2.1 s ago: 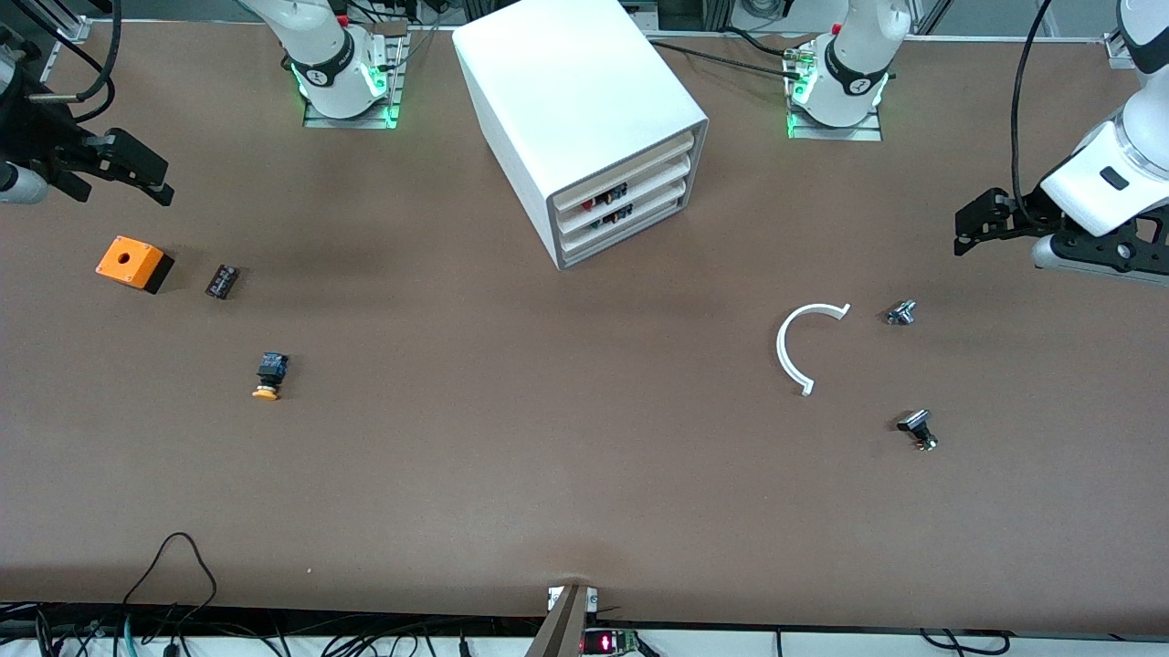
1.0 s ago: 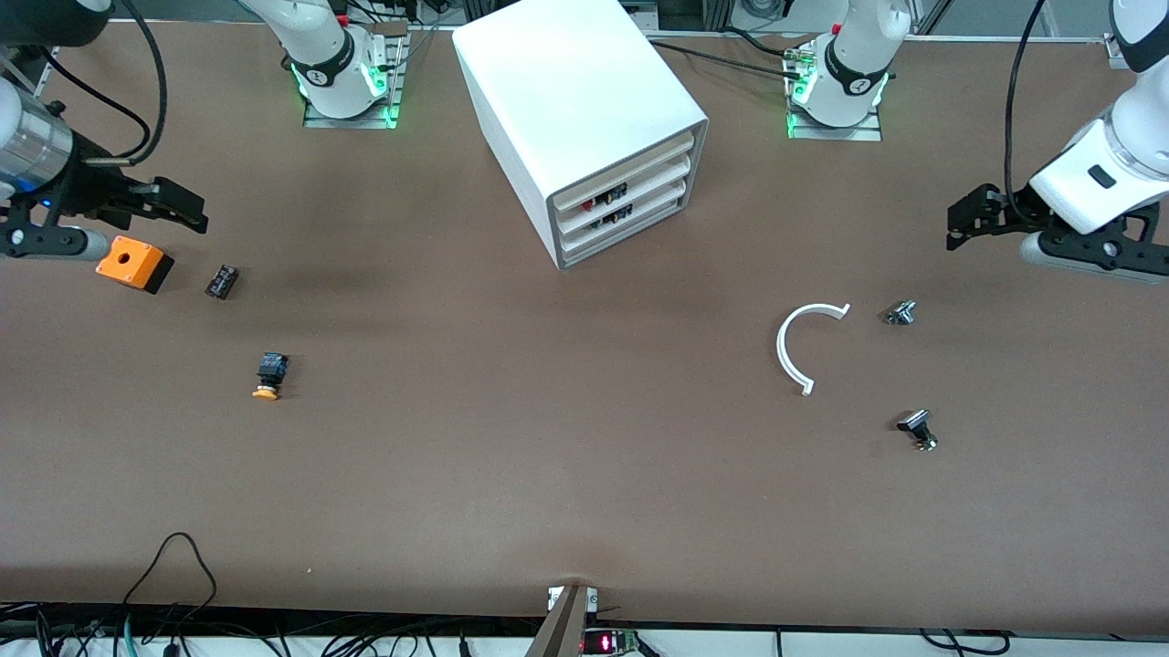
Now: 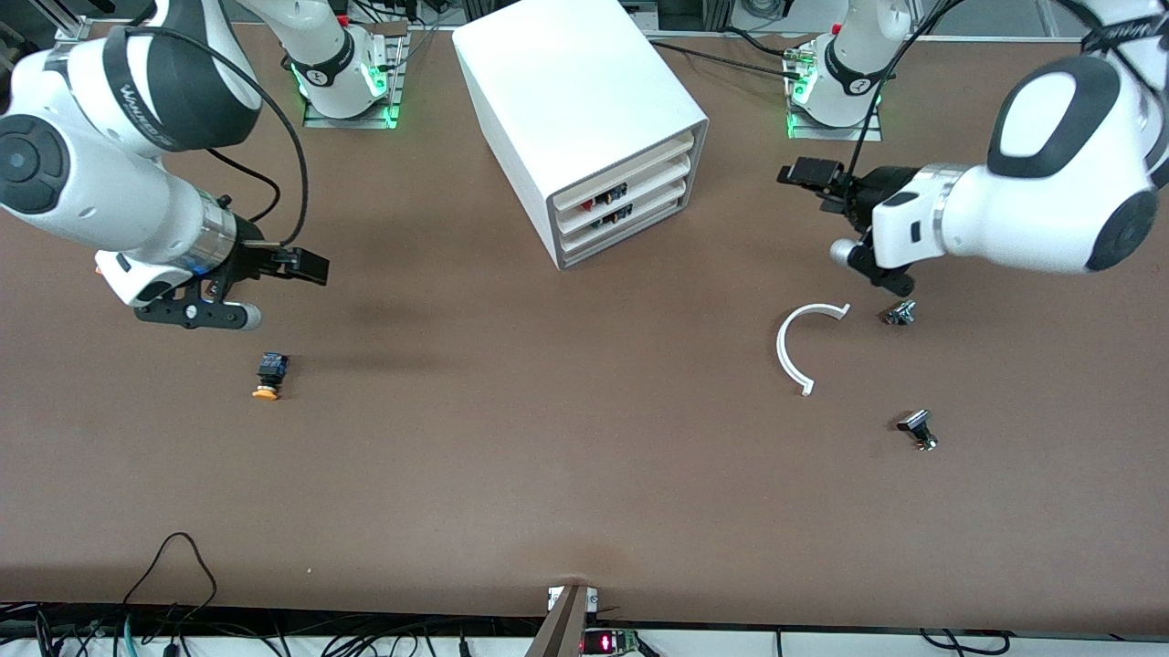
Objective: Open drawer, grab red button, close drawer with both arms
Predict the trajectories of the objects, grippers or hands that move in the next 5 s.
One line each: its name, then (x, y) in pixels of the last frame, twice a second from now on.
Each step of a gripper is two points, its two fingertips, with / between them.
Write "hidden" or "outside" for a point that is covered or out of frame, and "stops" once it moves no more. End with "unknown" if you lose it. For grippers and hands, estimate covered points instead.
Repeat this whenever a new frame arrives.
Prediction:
red push button: (605, 197) (605, 197) (605, 197) (605, 197) (605, 197) (605, 197) (605, 197) (608, 200) (627, 232) (644, 259) (660, 284)
white drawer: (594, 142) (594, 142) (594, 142) (594, 142) (594, 142) (594, 142) (594, 142) (597, 148) (616, 179) (633, 205) (649, 230)
robot's left gripper: (779, 176)/(818, 202) (735, 221)/(752, 253) (693, 207)/(705, 234) (662, 190)/(671, 214) (650, 190)/(655, 209) (632, 184)/(635, 201) (630, 185)/(630, 191) (634, 190)/(634, 192) (654, 223)/(655, 225) (679, 257)/(680, 259) (696, 277)/(698, 285)
robot's right gripper: (262, 273)/(322, 280) (326, 283)/(383, 296) (386, 286)/(440, 306) (428, 288)/(480, 314) (456, 293)/(505, 325) (480, 292)/(526, 328) (493, 286)/(537, 325) (517, 275)/(560, 315) (549, 260)/(591, 301) (609, 238)/(650, 276) (633, 246)/(673, 281)

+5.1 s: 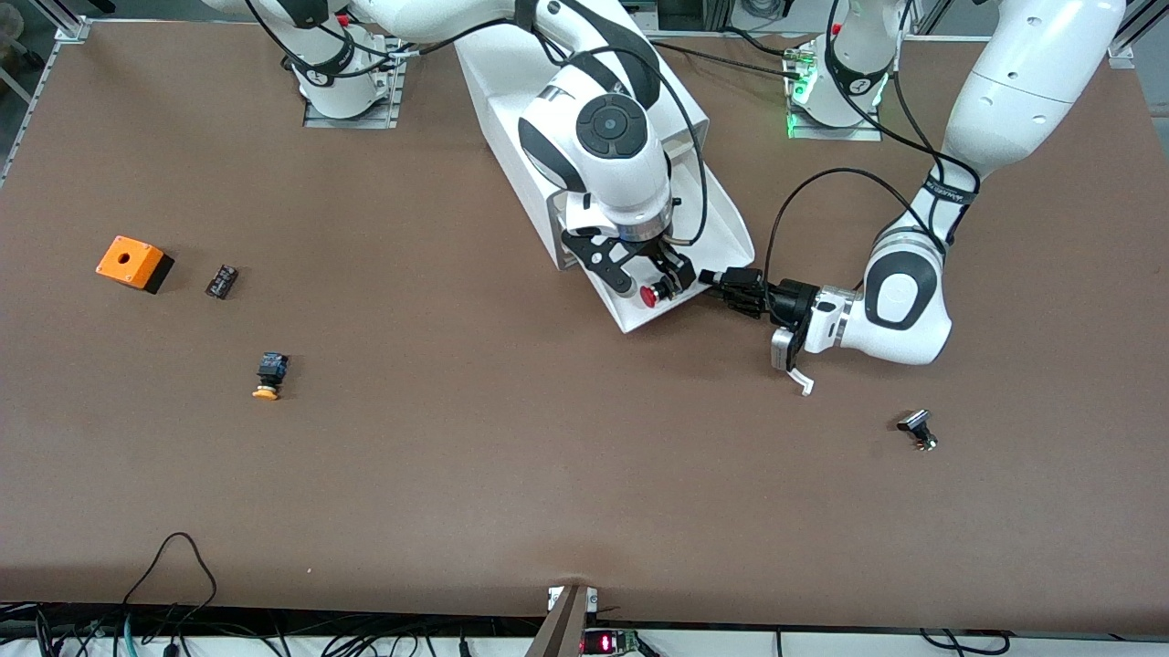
red push button: (663, 288) (663, 288) (663, 288) (664, 290) (629, 300) (506, 347) (384, 384) (339, 395) (328, 386) stops
white drawer: (652, 234) (652, 234) (652, 234) (652, 234) (652, 234) (652, 234) (652, 234) (652, 234) (652, 234) (651, 232) (631, 204)
robot's left gripper: (699, 277)/(702, 288) (734, 283)/(746, 306) (776, 286)/(804, 304) (831, 300)/(875, 313) (896, 336)/(952, 347) (884, 342)/(942, 350) (827, 328)/(880, 322) (760, 322)/(808, 305) (722, 321)/(768, 300) (701, 304)/(746, 282) (669, 274)/(713, 254)
robot's right gripper: (636, 250)/(676, 284) (645, 268)/(682, 301) (660, 271)/(685, 294) (663, 276)/(680, 291) (628, 286)/(647, 302) (503, 328)/(527, 339) (373, 365)/(398, 370) (325, 385)/(348, 385) (319, 376)/(340, 376) (322, 372)/(342, 372) (293, 382)/(340, 381)

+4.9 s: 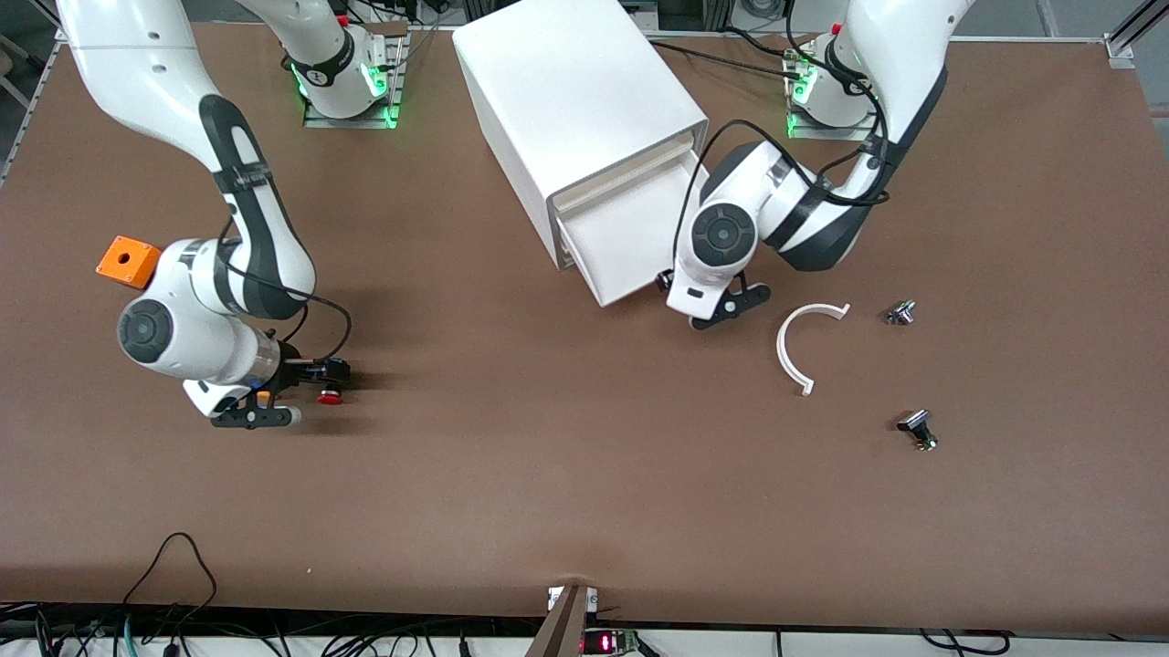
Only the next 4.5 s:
white drawer: (634, 208) (610, 169) (596, 147) stops
robot's left gripper: (672, 278)/(717, 257) (646, 242)/(691, 225) (635, 224)/(681, 209) (631, 211)/(676, 196) (629, 208)/(675, 194) (652, 235)/(701, 216) (729, 286)/(786, 270) (871, 305)/(938, 307) (962, 263)/(1036, 267) (976, 257)/(1050, 264)
robot's right gripper: (296, 381)/(343, 380) (253, 383)/(306, 379) (185, 335)/(245, 332) (136, 259)/(203, 261) (138, 217)/(207, 223) (128, 208)/(198, 216) stops

